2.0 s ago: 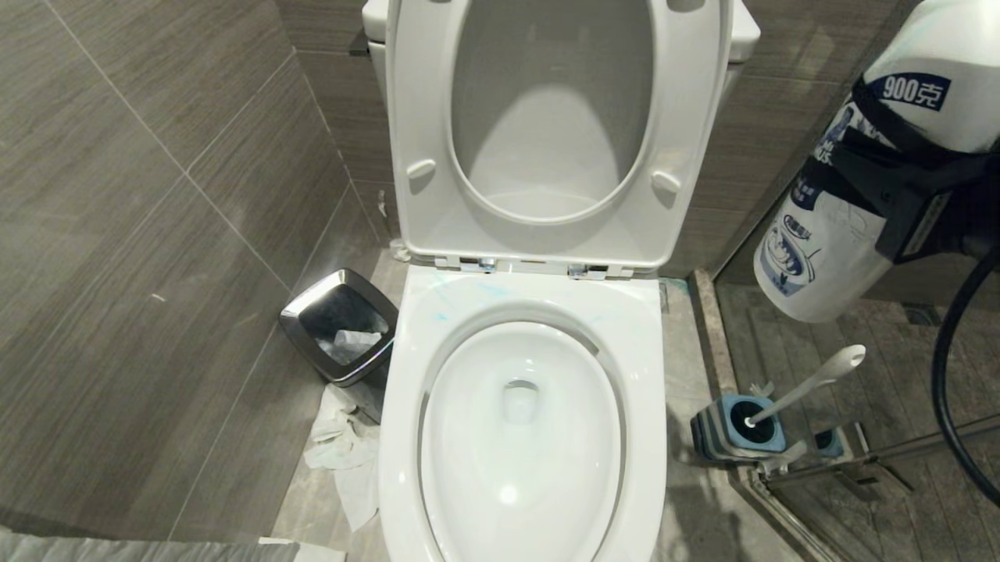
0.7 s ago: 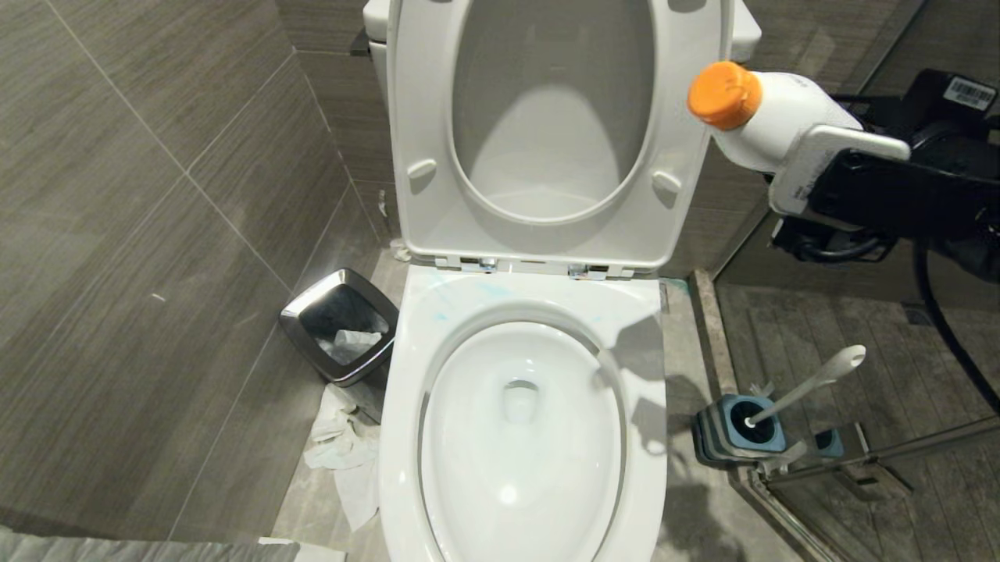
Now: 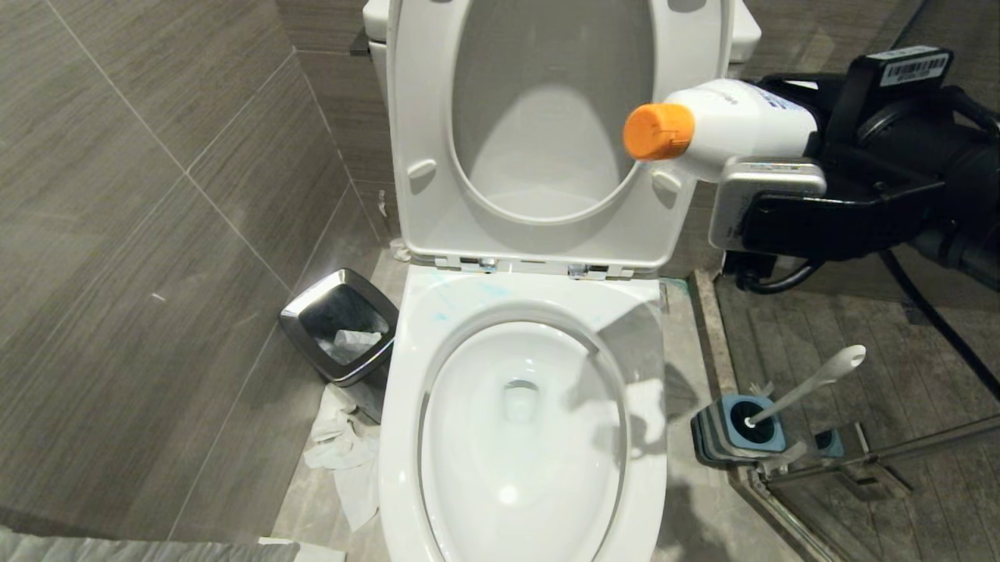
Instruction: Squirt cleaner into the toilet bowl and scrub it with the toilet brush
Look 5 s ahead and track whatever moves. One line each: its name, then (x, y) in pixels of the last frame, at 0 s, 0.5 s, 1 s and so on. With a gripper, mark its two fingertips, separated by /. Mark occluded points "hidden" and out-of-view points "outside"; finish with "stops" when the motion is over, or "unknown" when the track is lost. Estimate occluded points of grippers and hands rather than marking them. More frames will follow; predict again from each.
white cleaner bottle with orange cap: (773, 144) (773, 110) (774, 80) (769, 78) (761, 80) (760, 80) (762, 80) (768, 77) (785, 75) (780, 87) (769, 94)
robot's right gripper: (744, 150)/(761, 84) (720, 138)/(723, 74) (728, 123)/(719, 65) (719, 124)/(707, 69) (714, 122)/(703, 67) (714, 123)/(703, 69) (716, 124)/(706, 69) (721, 119)/(711, 64) (737, 114)/(730, 57) (738, 112)/(739, 50) (710, 132)/(727, 68)

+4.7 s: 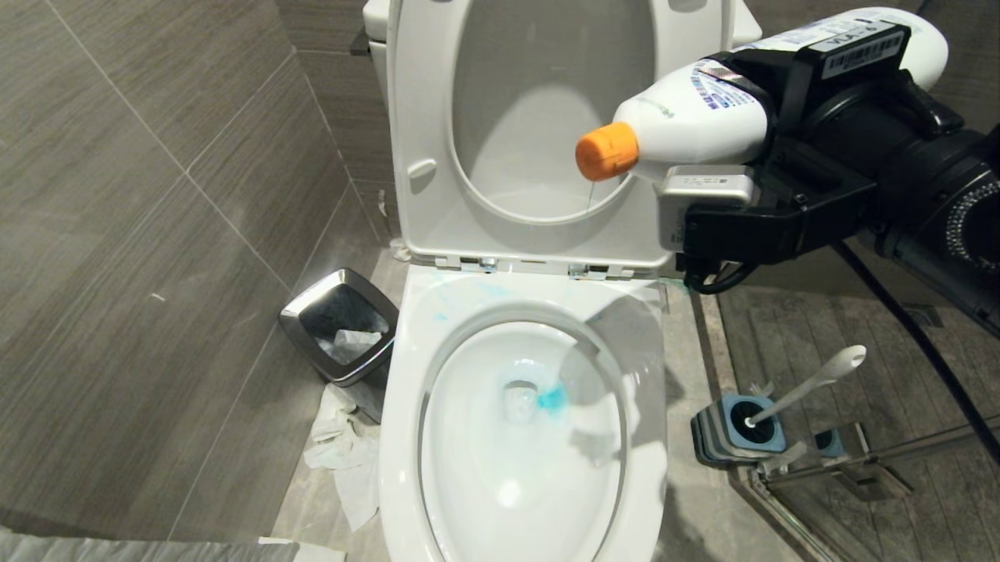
white cleaner bottle with orange cap: (769, 98) (769, 90) (769, 81) (791, 70) (859, 55) (927, 40) (962, 46) (918, 78) (864, 126) (816, 176) (762, 220)
robot's right gripper: (722, 123)/(731, 60) (699, 133)/(724, 70) (699, 128)/(732, 66) (756, 113)/(797, 49) (823, 9)/outside outside outside (916, 40)/(965, 37) (838, 119)/(877, 118) (797, 162)/(832, 160) (741, 212)/(770, 210)

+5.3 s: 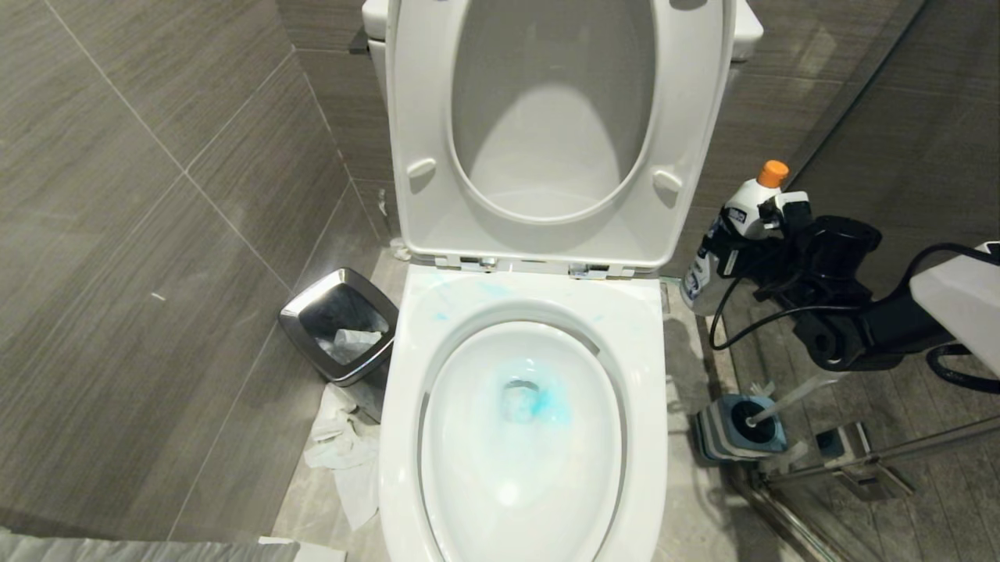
white toilet brush: (795, 393) (818, 383) (841, 373) (873, 368) (902, 359) (912, 355) stops
robot's right gripper: (716, 231)/(742, 229) (695, 243)/(720, 241) (698, 221)/(724, 217) (693, 222)/(719, 218) (694, 203)/(721, 199) (693, 180)/(719, 176) (688, 192)/(714, 188) (683, 204)/(709, 200) (680, 221)/(706, 217) (671, 223)/(713, 217) (671, 224)/(725, 217)

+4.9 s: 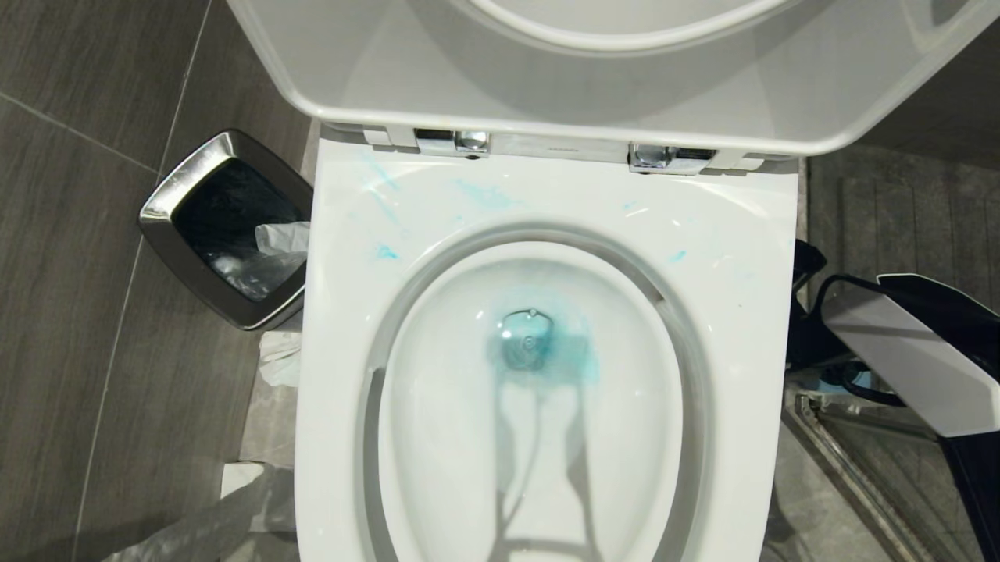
robot's right gripper: (670, 222)/(723, 215) (685, 222)/(746, 215) (685, 237)/(748, 227) (696, 267)/(762, 259) (749, 290)/(797, 285) (864, 245)/(866, 245) (934, 232)/(936, 232) (922, 345)/(923, 345) (935, 433)/(936, 432) (912, 472)/(913, 471) (860, 495)/(861, 494)

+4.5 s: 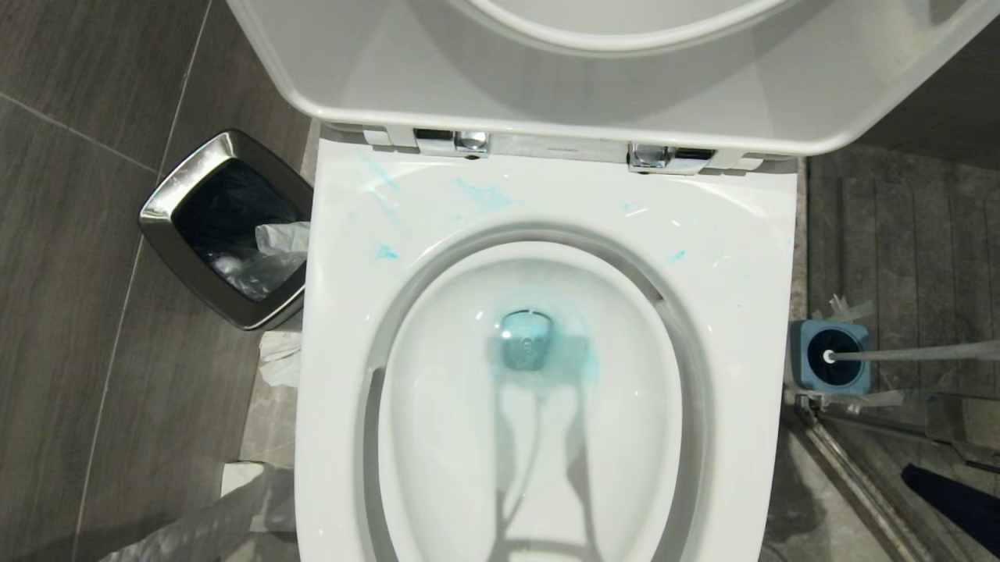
robot's right gripper: (907, 476)/(908, 475) (859, 495)/(859, 494) (850, 505)/(851, 505) outside outside outside outside outside (797, 523)/(798, 523) (832, 538)/(834, 538) (858, 505)/(873, 508)

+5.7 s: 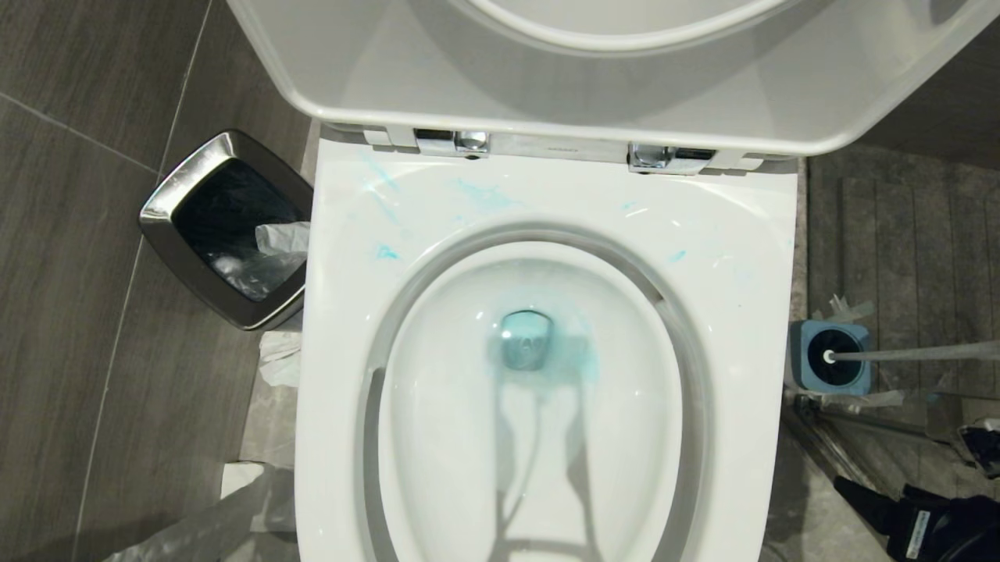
white toilet brush: (916, 353) (916, 353) (916, 353) (916, 353) (916, 353) (916, 353) (916, 353) (916, 349) (914, 340) (914, 337) (913, 330)
robot's right gripper: (837, 490)/(908, 500) (844, 505)/(937, 508) (842, 480)/(942, 487) (835, 423)/(934, 434) (856, 390)/(961, 400) (861, 365)/(965, 374) (880, 351)/(986, 362) (878, 329)/(984, 340) (889, 303)/(992, 321) (897, 302)/(995, 328) (911, 307)/(969, 322)

